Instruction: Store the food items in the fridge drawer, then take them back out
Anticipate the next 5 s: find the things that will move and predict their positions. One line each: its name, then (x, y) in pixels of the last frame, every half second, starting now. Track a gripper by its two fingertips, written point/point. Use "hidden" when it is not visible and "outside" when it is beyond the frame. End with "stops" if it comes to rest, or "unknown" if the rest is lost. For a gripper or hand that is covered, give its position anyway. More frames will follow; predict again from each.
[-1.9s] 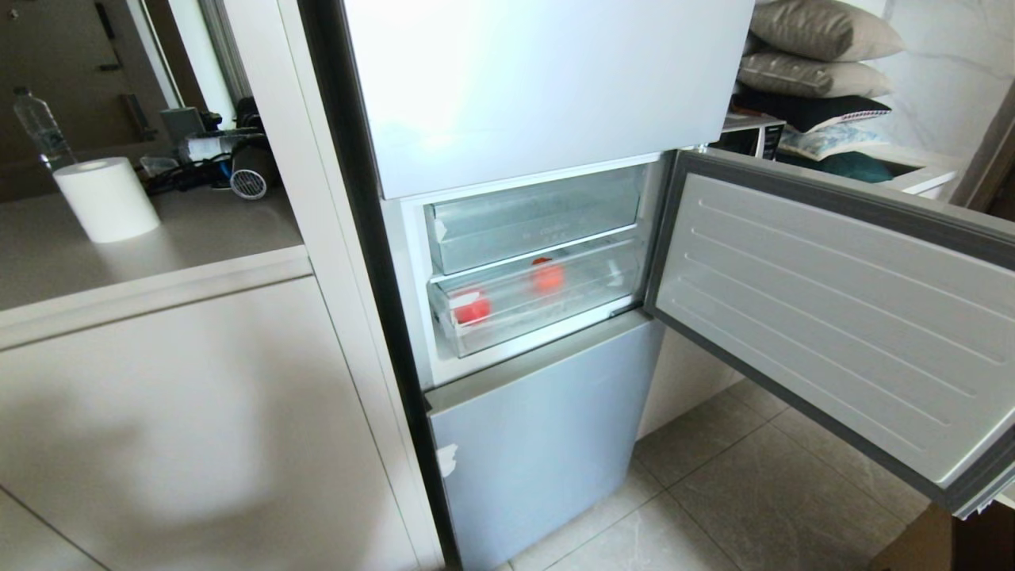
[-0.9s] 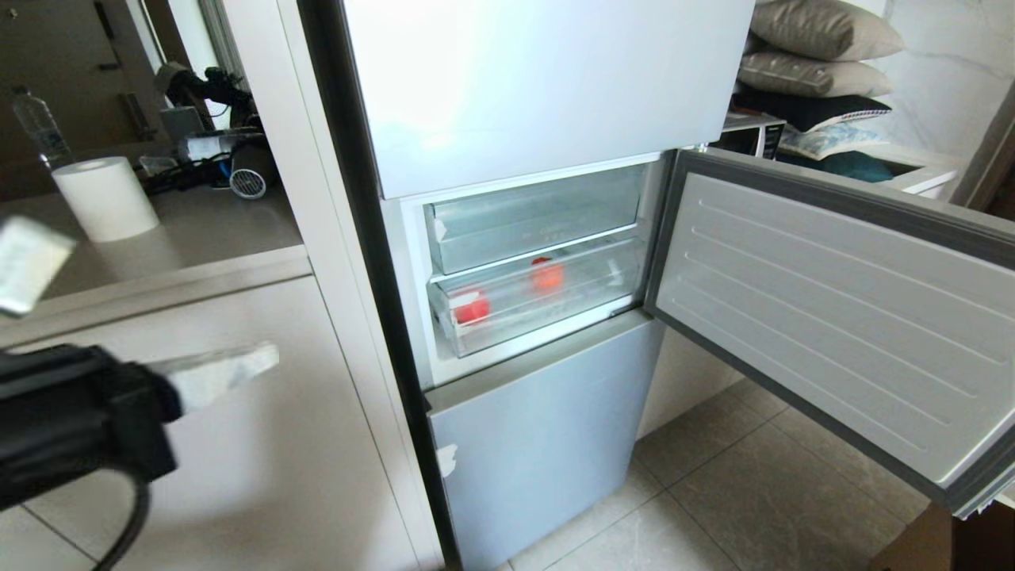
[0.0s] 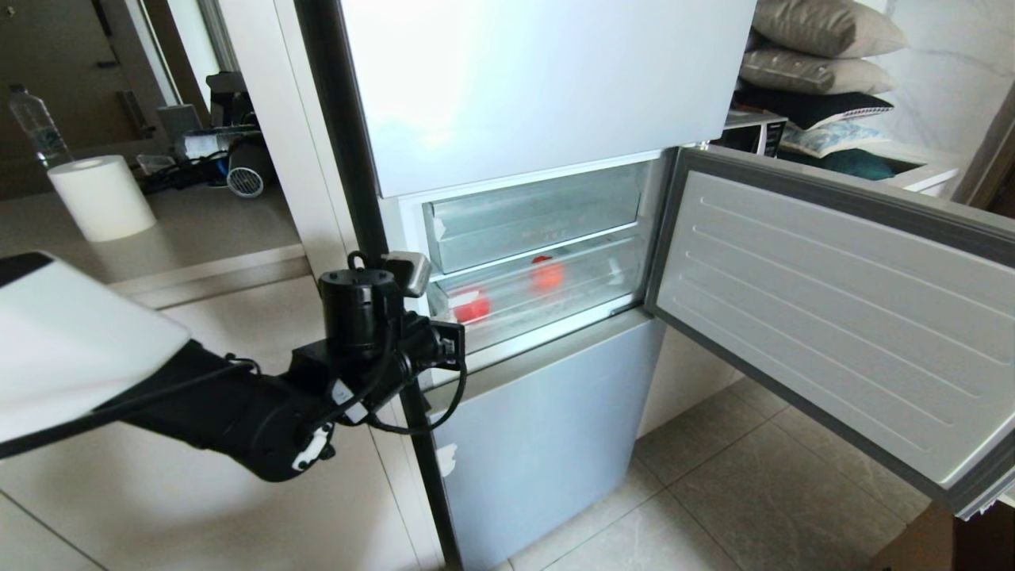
robot's left gripper: (445, 310)/(448, 311) (462, 307)/(465, 307) (471, 301)/(473, 301) (469, 294)/(471, 294) (466, 287)/(469, 287) (462, 285)/(464, 285) (454, 270)/(456, 270) (367, 252)/(371, 252) (50, 323)/(55, 323) outside outside

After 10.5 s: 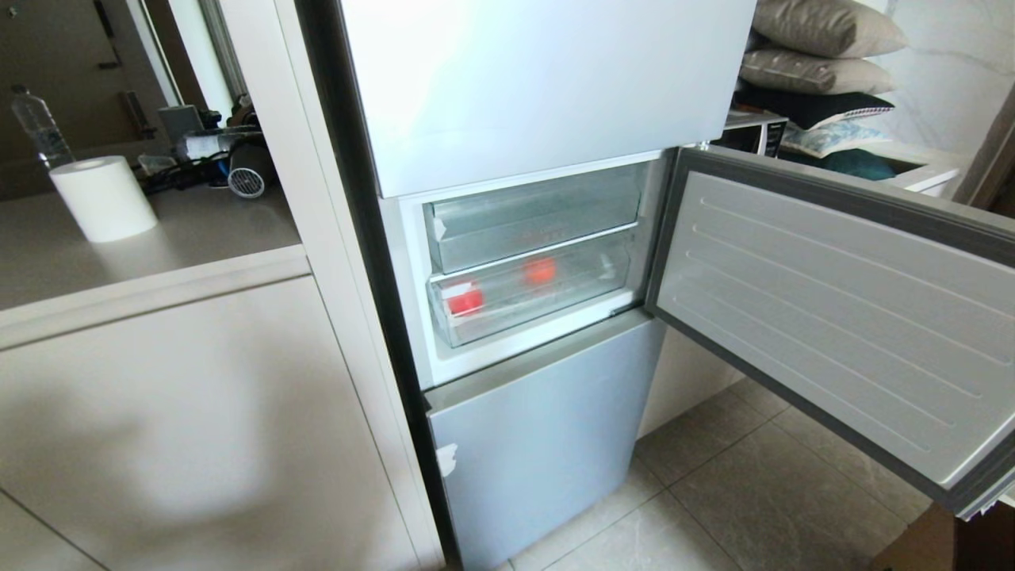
silver fridge door: (844, 312) (833, 333) (821, 353) (747, 361) (651, 341) (619, 334) (591, 314) (552, 283) (546, 270) stops
robot's right gripper: outside outside outside outside (925, 364)/(925, 365) (704, 337)/(705, 337) (608, 334)/(609, 333) (540, 259)/(541, 259) (543, 295)/(544, 295) (634, 277)/(635, 277) outside

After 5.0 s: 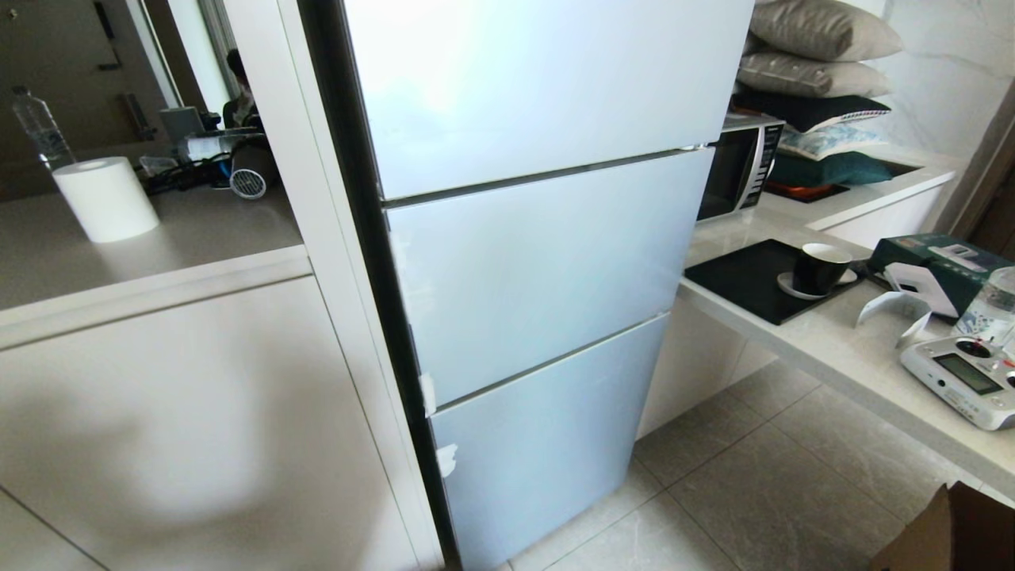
robot's left gripper: outside outside outside outside outside outside outside outside (196, 300)/(198, 298) (294, 284)/(295, 281) (335, 262)/(336, 260)

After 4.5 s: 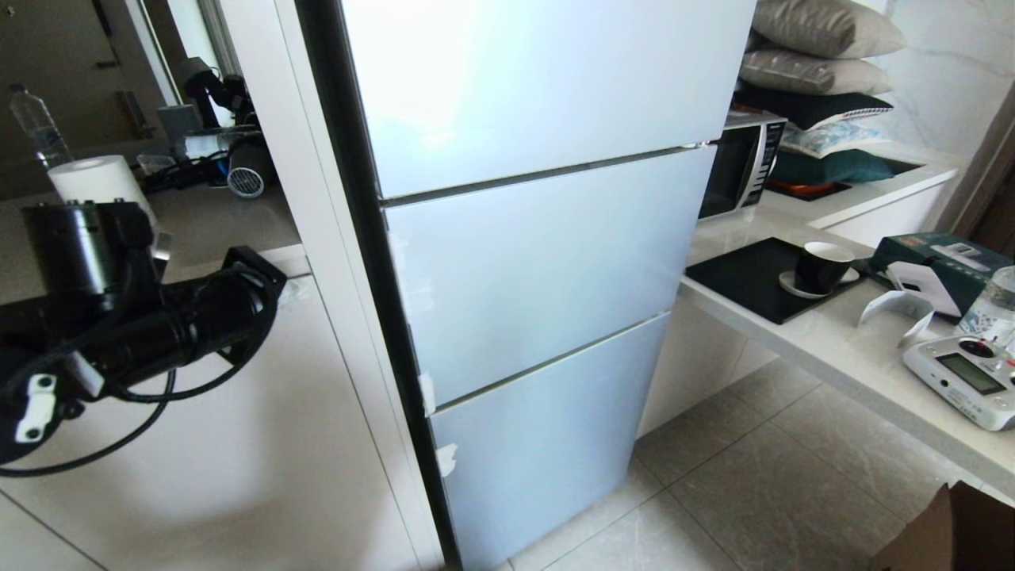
silver fridge door: (546, 270) (546, 270) (546, 270) (546, 270) (550, 274) (551, 278) (562, 290) (590, 313) (643, 325) (732, 320) (820, 315)
robot's left gripper: (298, 282)/(300, 280) (336, 260)/(338, 258) (364, 234)/(366, 232) (379, 237)/(380, 235) (399, 241)/(400, 239) (411, 256)/(413, 254) (422, 275)/(423, 273) (457, 286)/(459, 284) (456, 299)/(458, 296) (251, 336)/(255, 336) outside

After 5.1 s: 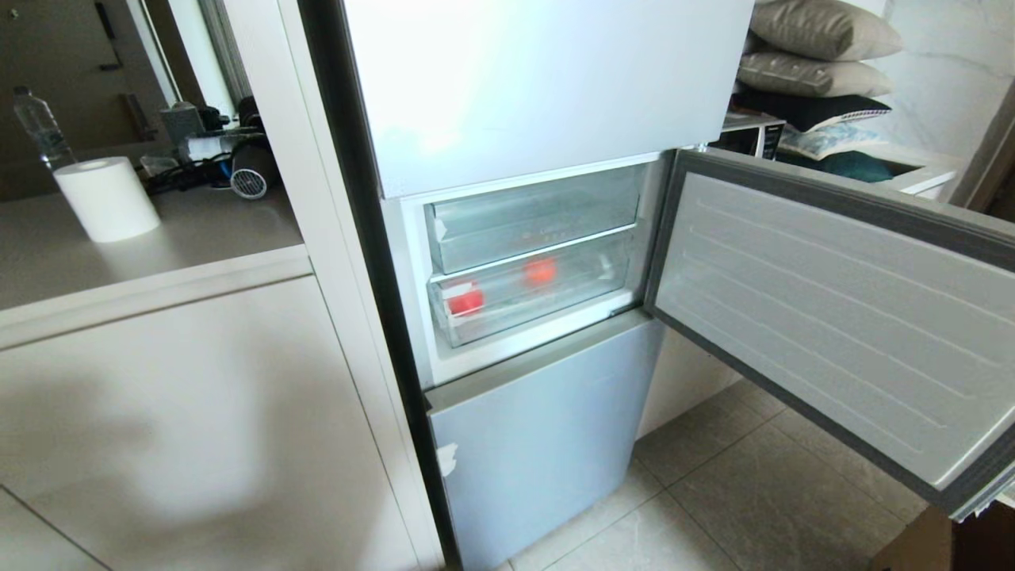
clear plastic fridge drawer: (534, 289) (534, 289) (534, 289) (534, 289) (534, 289) (537, 288) (541, 287) (642, 295) (737, 308) (796, 323) (855, 337)
silver fridge door: (844, 314) (841, 318) (839, 322) (838, 325) (837, 325) (839, 326) (842, 327) (910, 335) (964, 357) (984, 387) (1004, 416)

